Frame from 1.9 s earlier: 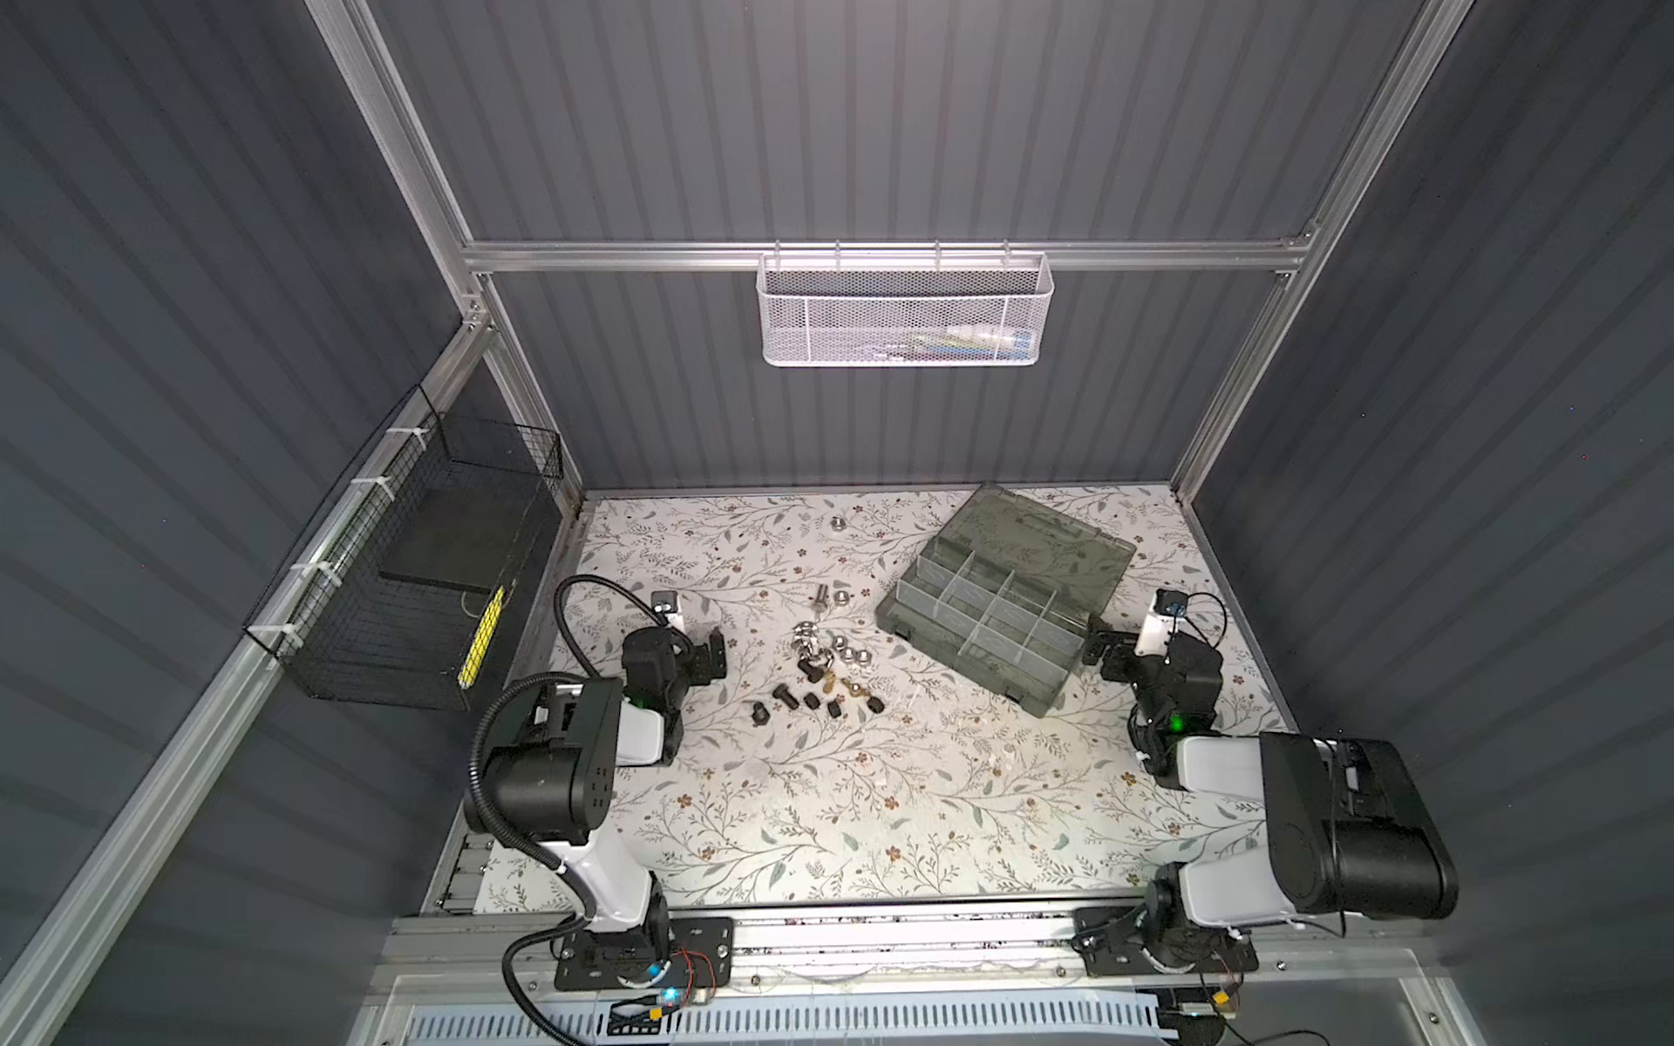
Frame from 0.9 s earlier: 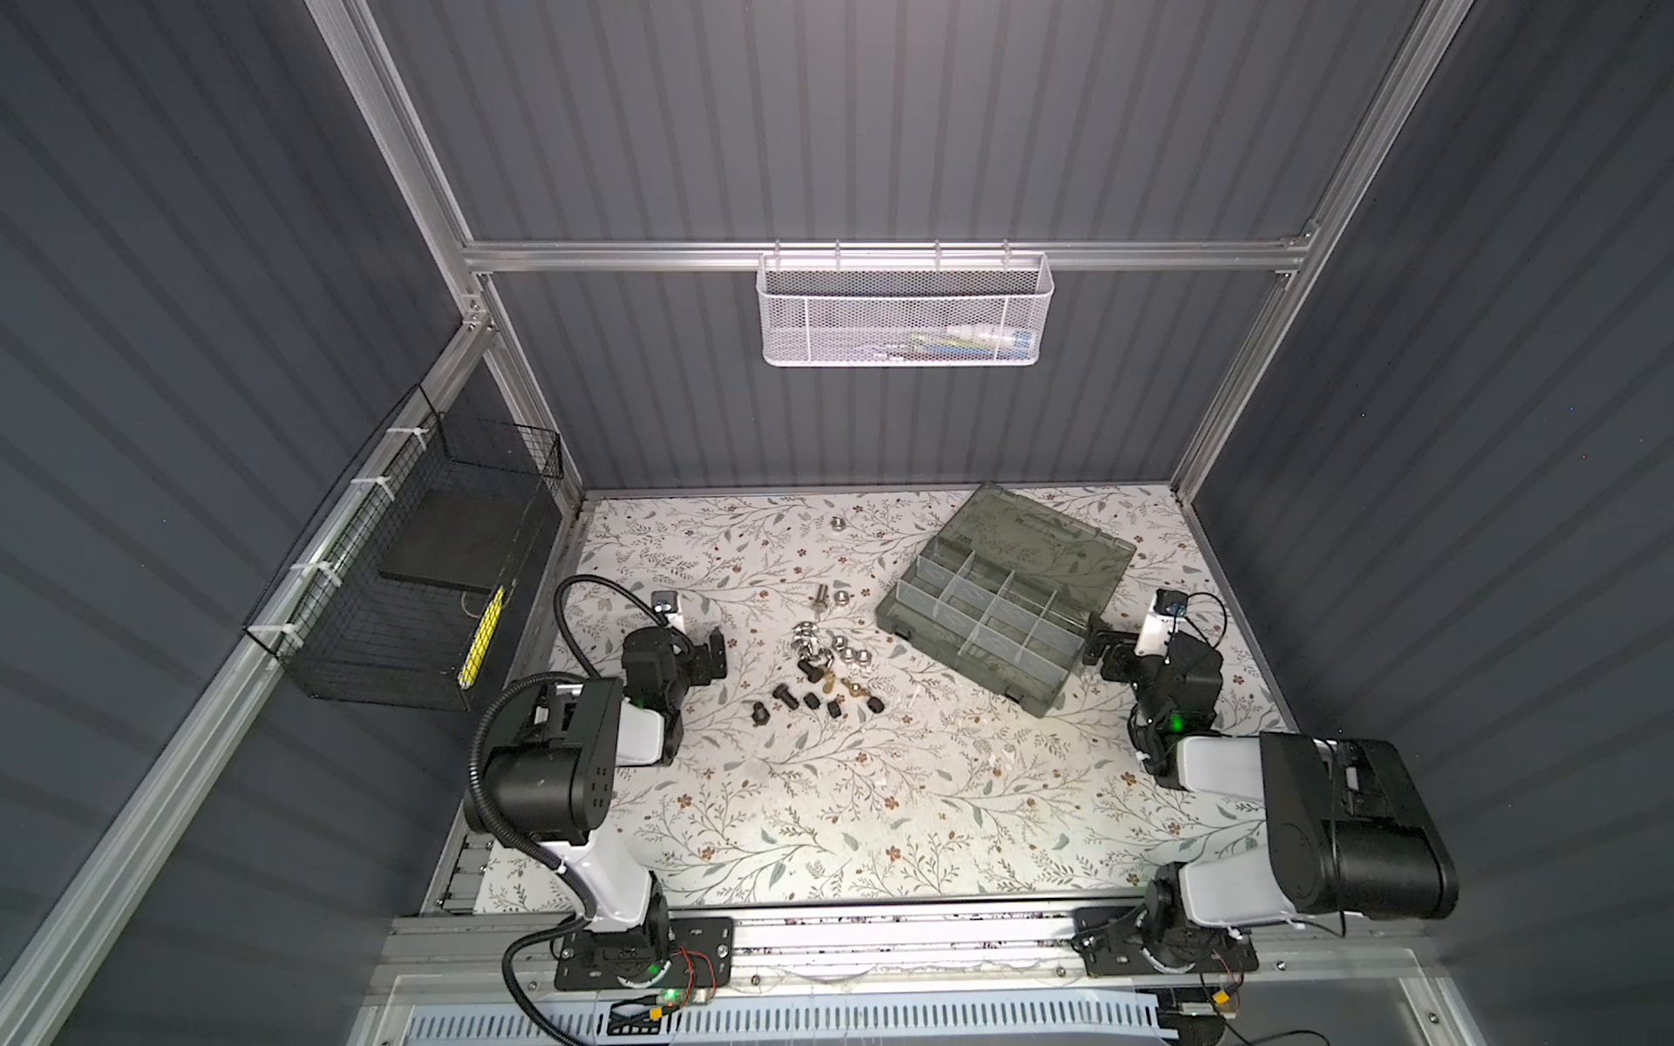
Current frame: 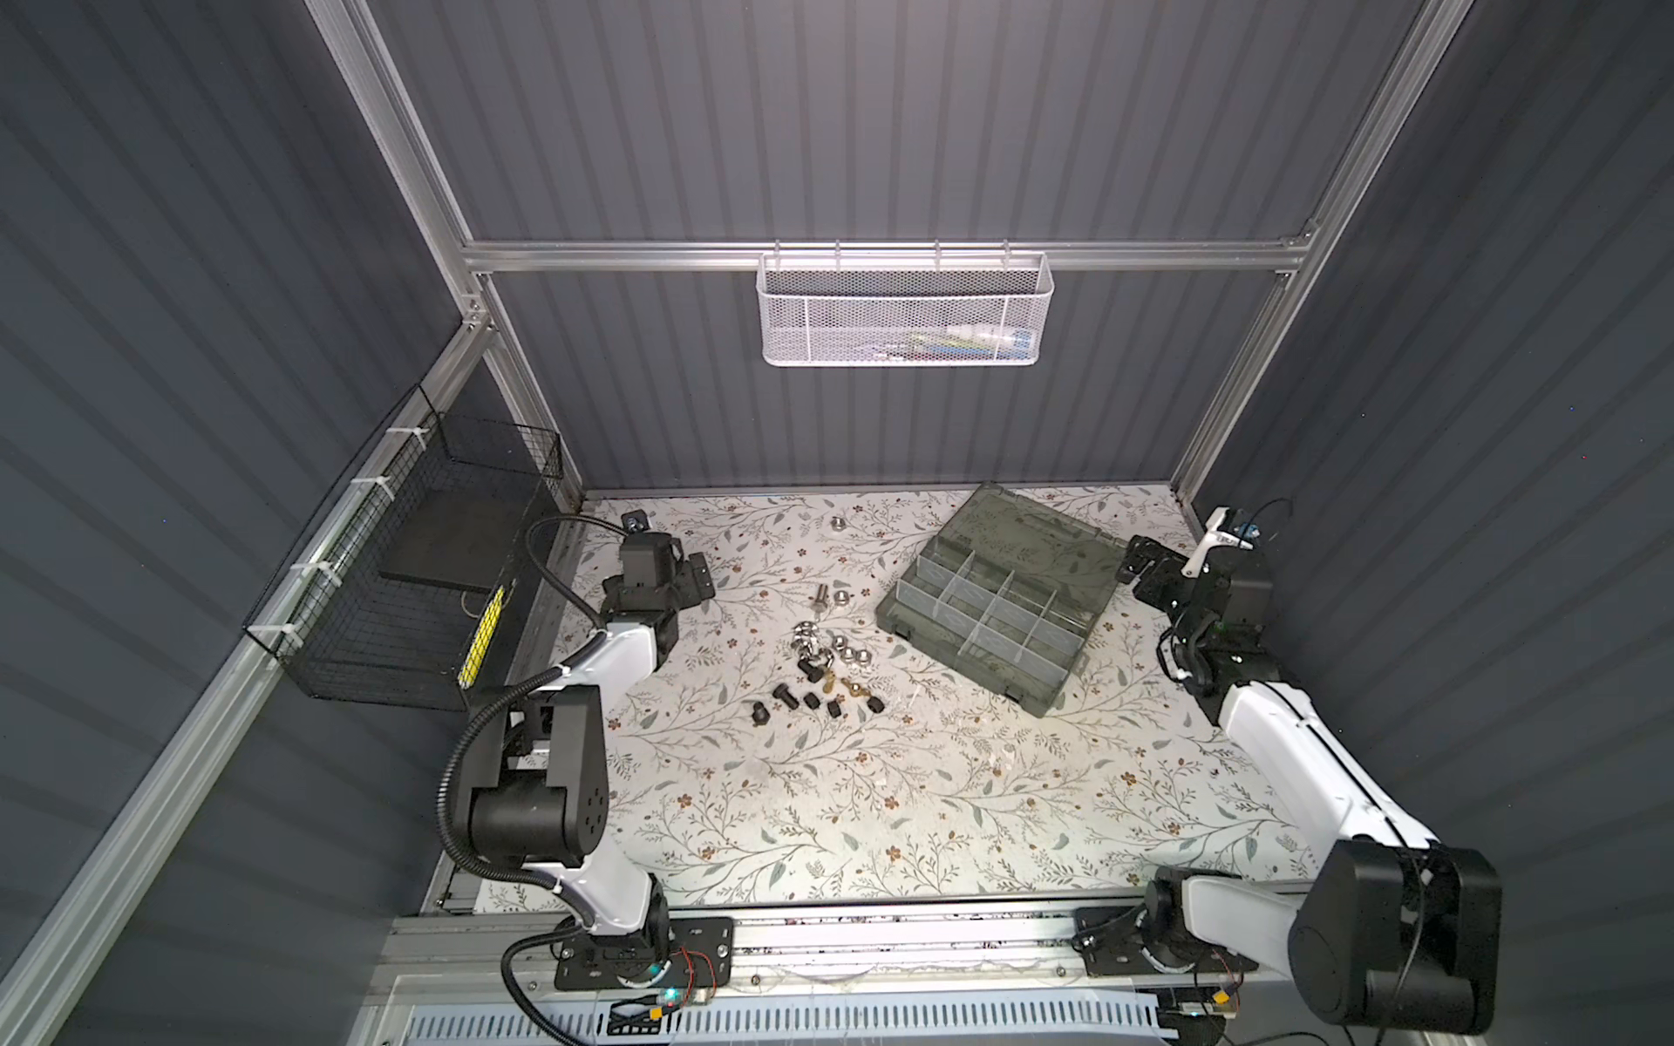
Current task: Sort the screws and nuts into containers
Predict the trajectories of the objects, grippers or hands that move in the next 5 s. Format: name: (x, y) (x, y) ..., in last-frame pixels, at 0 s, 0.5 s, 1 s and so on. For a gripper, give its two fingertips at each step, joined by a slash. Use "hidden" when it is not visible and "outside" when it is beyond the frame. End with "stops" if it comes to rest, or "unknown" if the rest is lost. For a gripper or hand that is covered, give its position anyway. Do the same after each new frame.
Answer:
green compartment organizer box: (1007, 596) (1007, 596) (1007, 596) (1010, 599) (1021, 611) (1033, 622) stops
robot's left gripper: (636, 581)/(696, 565) (746, 603)/(796, 574) (779, 575)/(828, 542) (775, 589)/(825, 556) (784, 581)/(831, 547) (789, 579)/(835, 543) (792, 578)/(837, 542) (796, 580)/(841, 544) (797, 572)/(843, 536) (799, 577)/(845, 541) (810, 583)/(855, 548)
robot's right gripper: (1131, 540)/(1192, 569) (1044, 559)/(1107, 566) (1024, 590)/(1075, 591) (1014, 592)/(1054, 590) (1024, 613)/(1061, 613) (1039, 646)/(1064, 651) (1050, 659)/(1071, 666) (1035, 643)/(1051, 649) (1018, 636)/(1035, 638) (1010, 638)/(1024, 638) (1028, 646)/(1043, 644)

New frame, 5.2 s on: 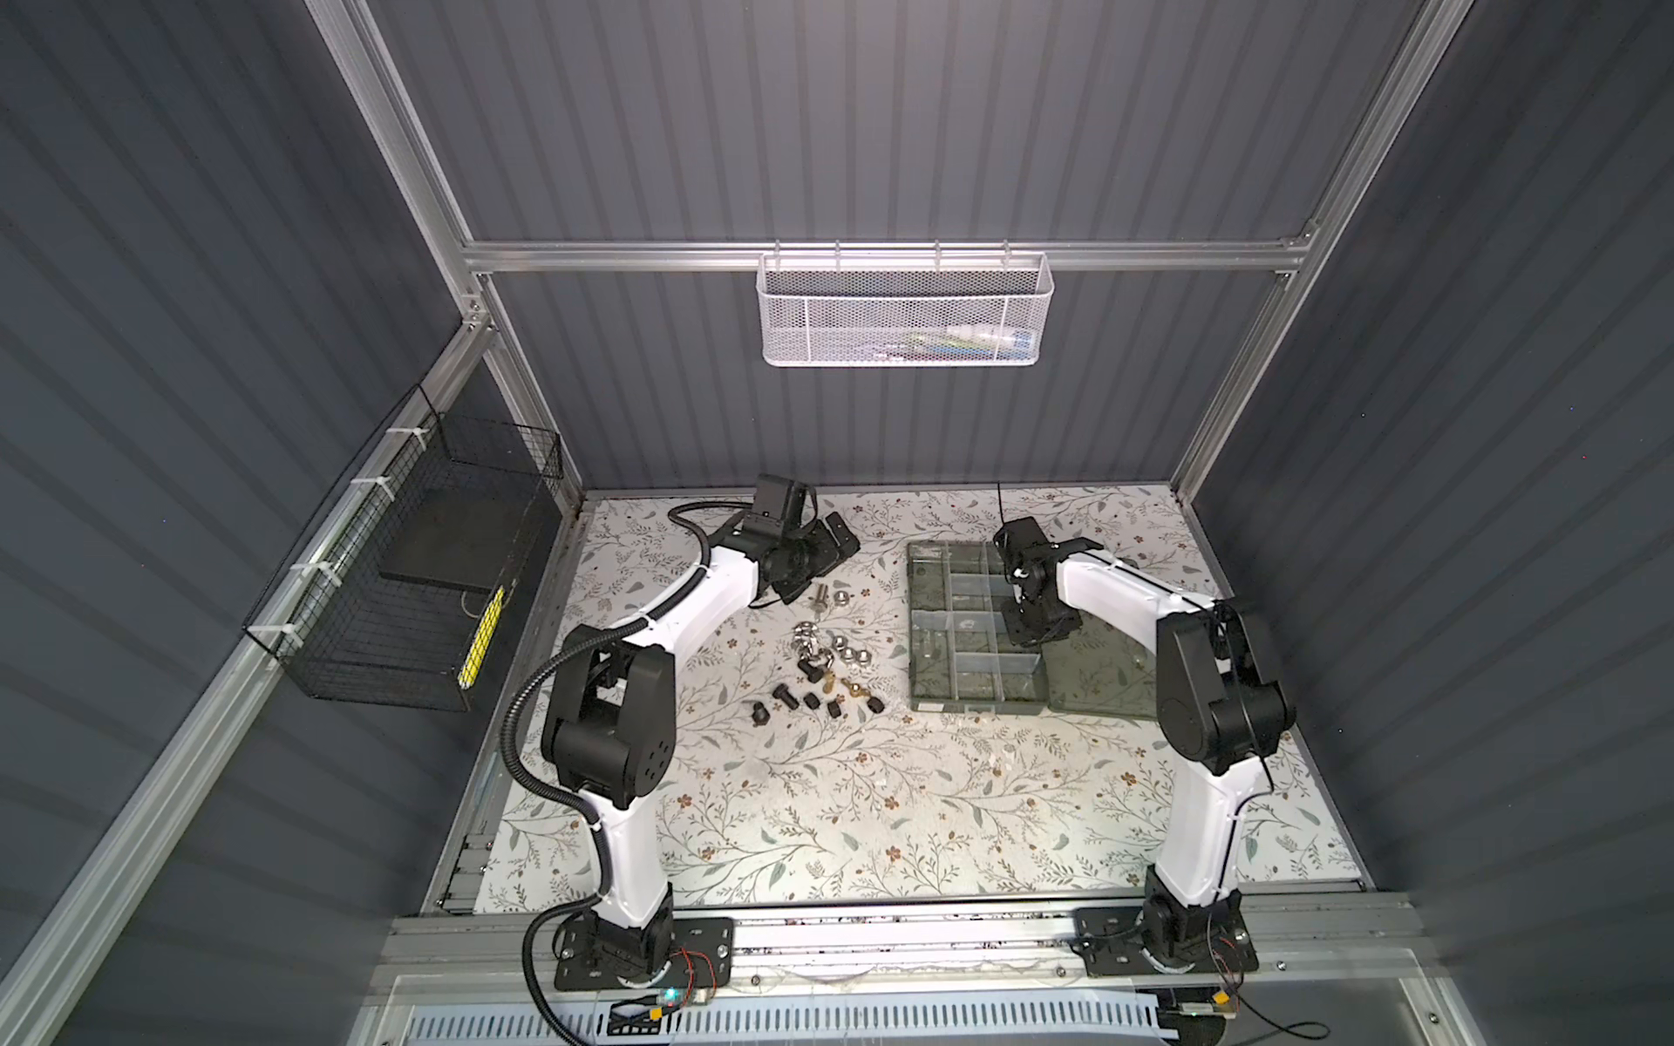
robot's left gripper: (812, 578)/(857, 542) (801, 547)/(852, 521) (806, 550)/(857, 532) (805, 540)/(846, 525) (815, 525)/(843, 510) (835, 521)/(856, 508) (838, 528)/(856, 520) (834, 535)/(858, 529) (815, 521)/(842, 503) (848, 515)/(870, 496) (870, 526)/(895, 513)
robot's right gripper: (1030, 638)/(1045, 634) (1003, 607)/(1065, 598) (983, 582)/(1045, 597) (973, 602)/(1033, 617) (979, 602)/(1039, 617) (994, 600)/(1053, 618) stops

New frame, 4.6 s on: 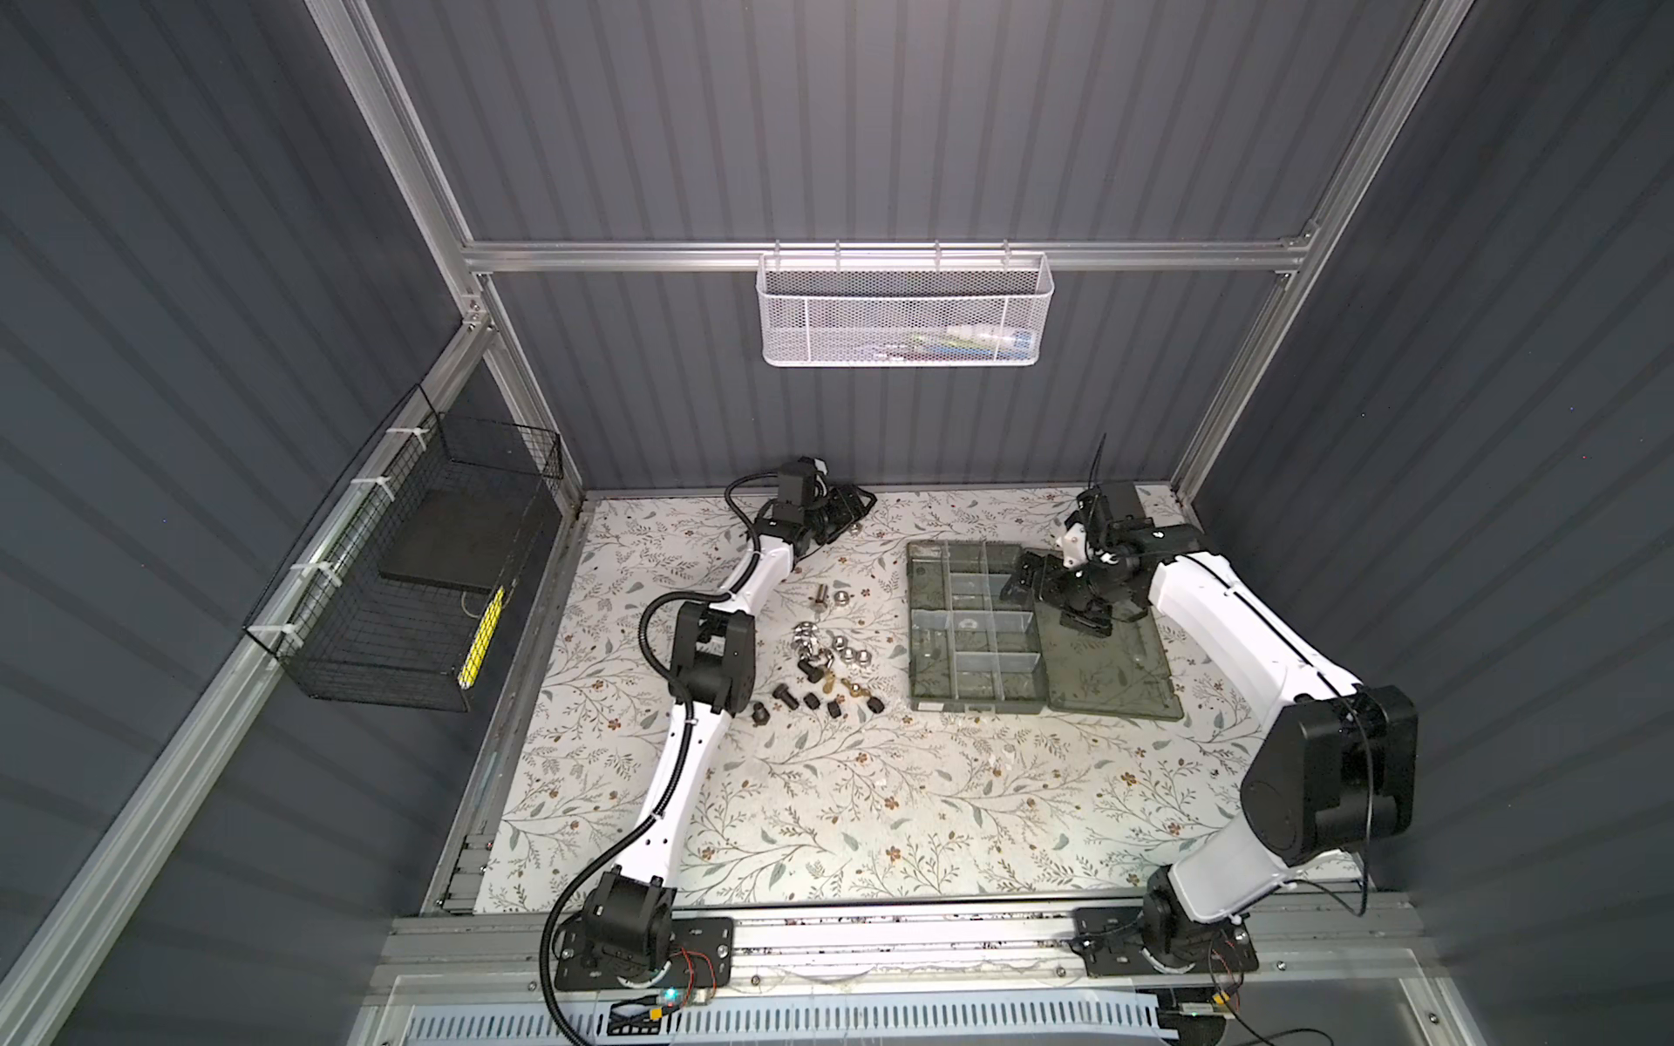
robot's left gripper: (853, 517)/(875, 499) (874, 530)/(898, 519) (884, 543)/(906, 540) (880, 551)/(900, 551) (873, 554)/(885, 555) (875, 554)/(885, 554) (861, 566)/(862, 566) (855, 571)/(862, 570) (851, 563)/(876, 555) (848, 562)/(892, 541) (851, 550)/(892, 520)
robot's right gripper: (1001, 596)/(1058, 621) (1003, 594)/(1059, 620) (1002, 593)/(1057, 620) (1003, 594)/(1058, 622) (1003, 594)/(1058, 622) (1003, 595)/(1058, 623) (999, 591)/(1052, 622) (996, 585)/(1047, 618) (997, 576)/(1049, 608) (1003, 563)/(1055, 595) (979, 500)/(1021, 531)

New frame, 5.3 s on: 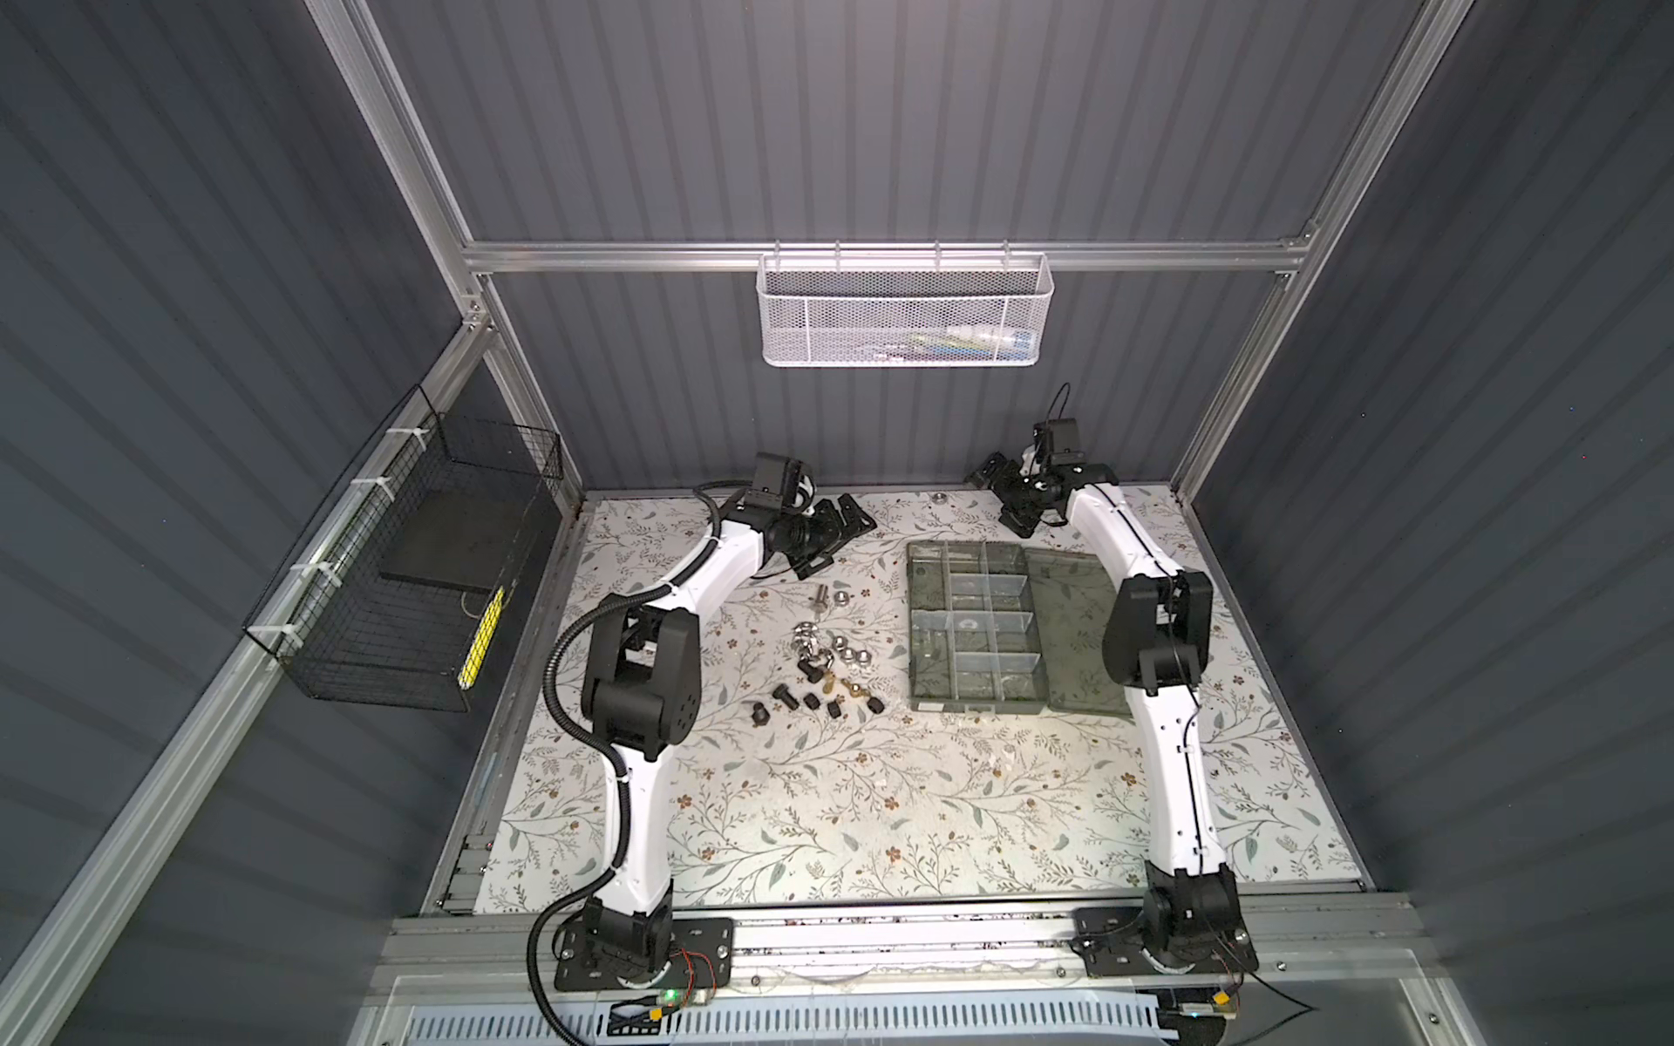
silver nut: (939, 497) (948, 499) (954, 499) (953, 501) (940, 507) (915, 520) (891, 533) (879, 541) stops
robot's left gripper: (835, 557)/(874, 524) (831, 559)/(870, 525) (826, 561)/(864, 526) (822, 564)/(860, 529) (820, 565)/(858, 528) (822, 564)/(859, 528) (814, 586)/(851, 550) (806, 575)/(843, 538) (800, 545)/(840, 513) (831, 544)/(871, 523) (850, 548)/(886, 542)
robot's right gripper: (962, 480)/(995, 517) (954, 467)/(968, 511) (963, 453)/(963, 499) (960, 450)/(957, 496) (943, 456)/(944, 502) (910, 470)/(916, 515) (877, 487)/(888, 531) (860, 501)/(875, 543) (891, 462)/(909, 504) (937, 495)/(967, 537) (987, 533)/(1042, 562)

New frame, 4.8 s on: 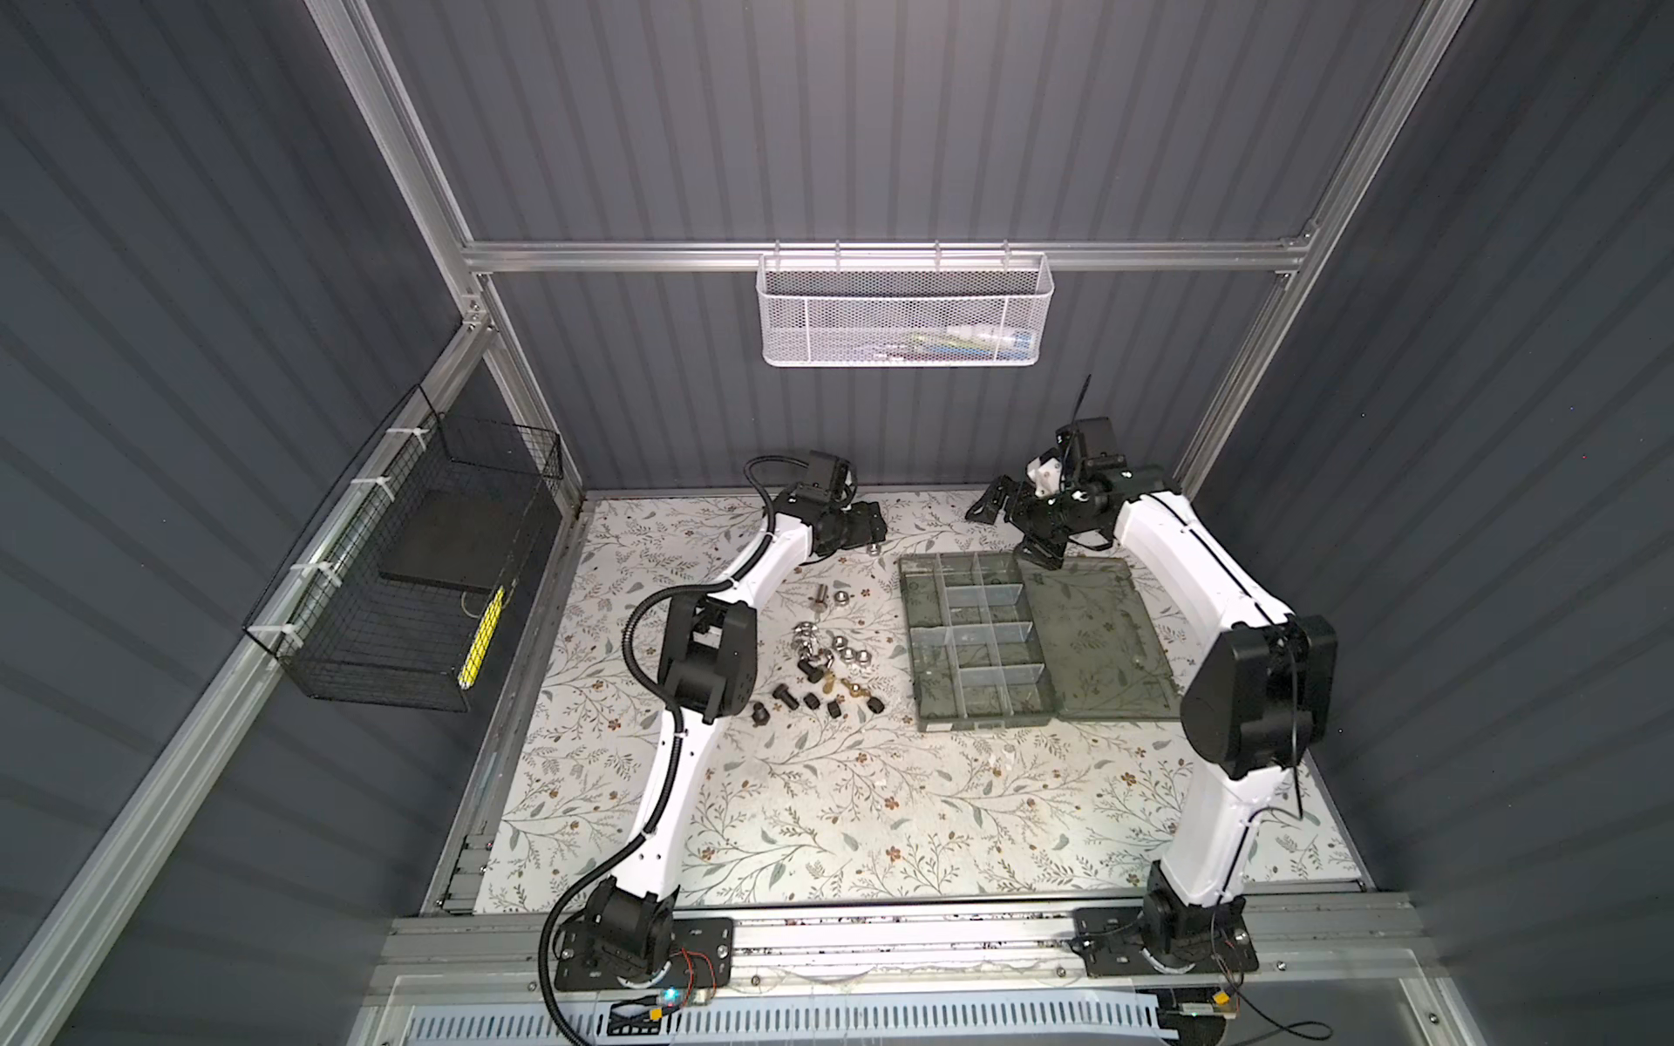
robot's left gripper: (844, 537)/(883, 527) (856, 546)/(889, 543) (862, 549)/(884, 550) (874, 548)/(889, 550) (868, 555)/(880, 554) (866, 551)/(877, 548) (915, 540)/(927, 536) (955, 560)/(967, 556) (950, 568)/(968, 564) (943, 554)/(977, 546) (885, 535)/(939, 524)
robot's right gripper: (966, 517)/(1011, 552) (1021, 561)/(1087, 580) (1039, 566)/(1111, 576) (1052, 566)/(1124, 579) (1046, 566)/(1117, 581) (1028, 565)/(1095, 584) (1028, 580)/(1095, 603) (1070, 590)/(1135, 625) (1066, 594)/(1131, 630) (1092, 578)/(1146, 627) (1033, 567)/(1094, 596)

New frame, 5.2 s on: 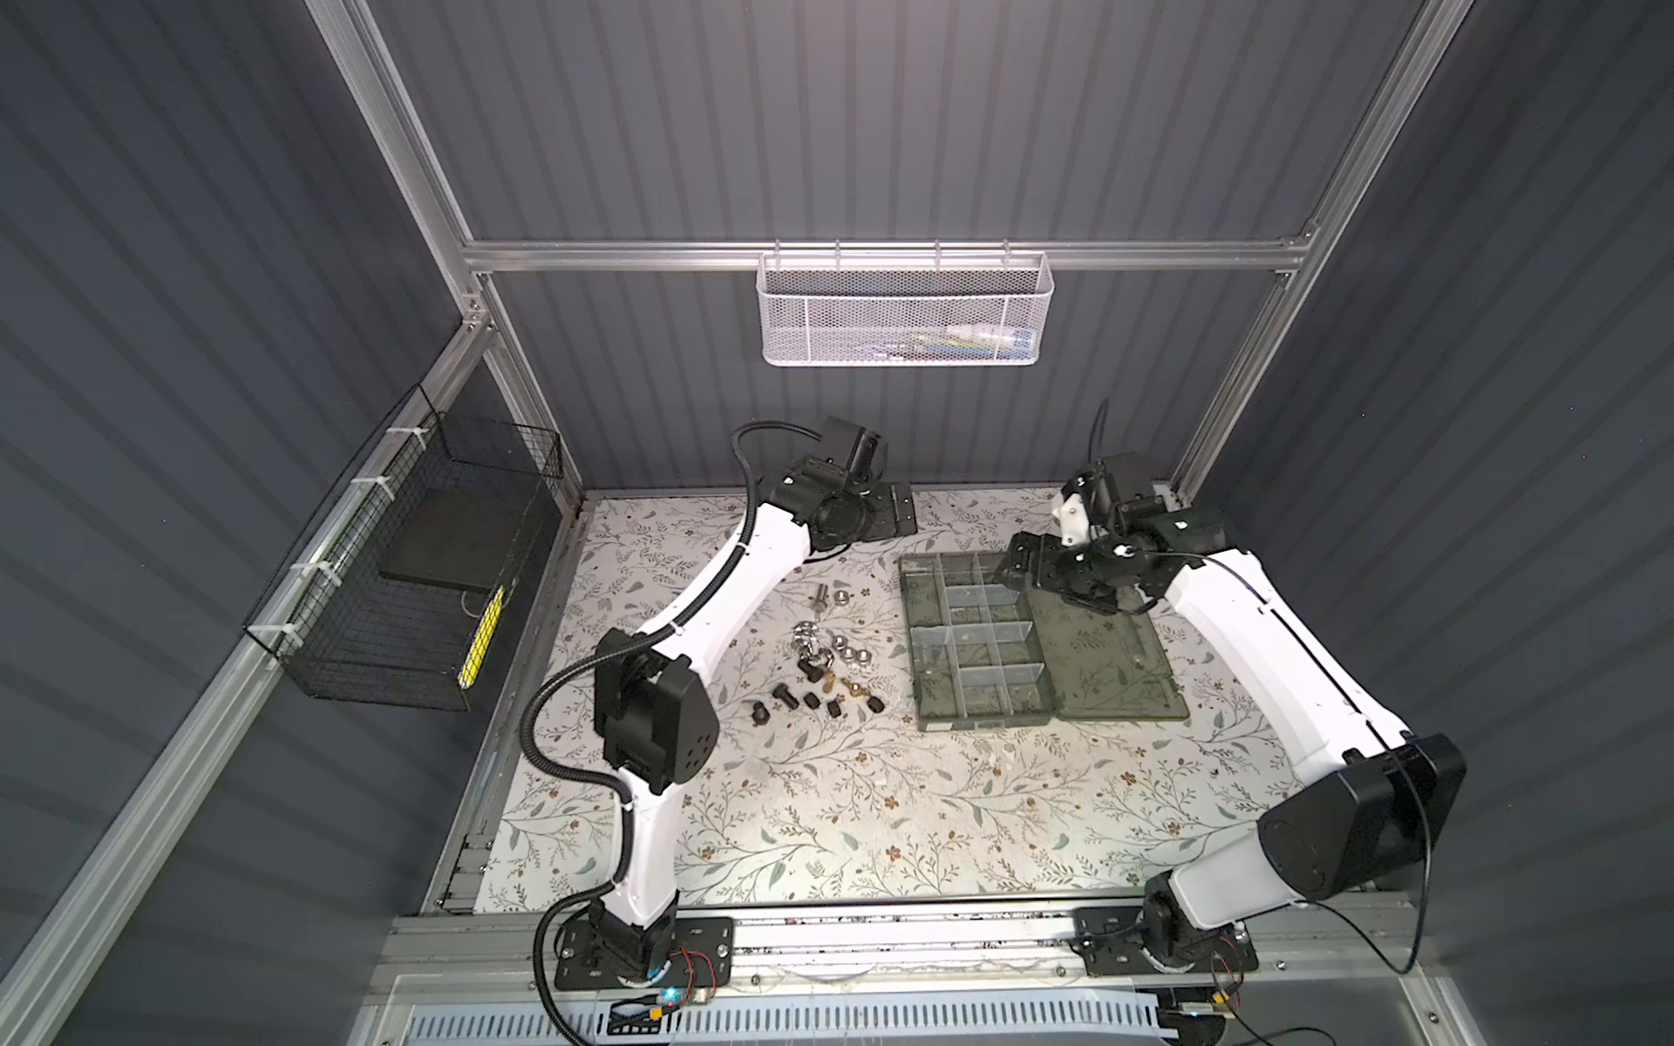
robot's left gripper: (852, 531)/(913, 518) (746, 611)/(809, 586) (732, 670)/(781, 630) (738, 675)/(783, 630) (747, 670)/(792, 627) (752, 664)/(797, 623) (751, 658)/(798, 619) (752, 659)/(798, 620) (754, 655)/(799, 616) (761, 643)/(802, 601) (810, 606)/(853, 568)
robot's right gripper: (995, 576)/(1058, 594) (885, 555)/(948, 553) (831, 586)/(889, 577) (817, 604)/(867, 598) (823, 648)/(860, 642) (825, 646)/(857, 640) (823, 649)/(848, 644) (834, 650)/(852, 645) (837, 648)/(851, 645) (849, 612)/(864, 610) (905, 572)/(919, 572)

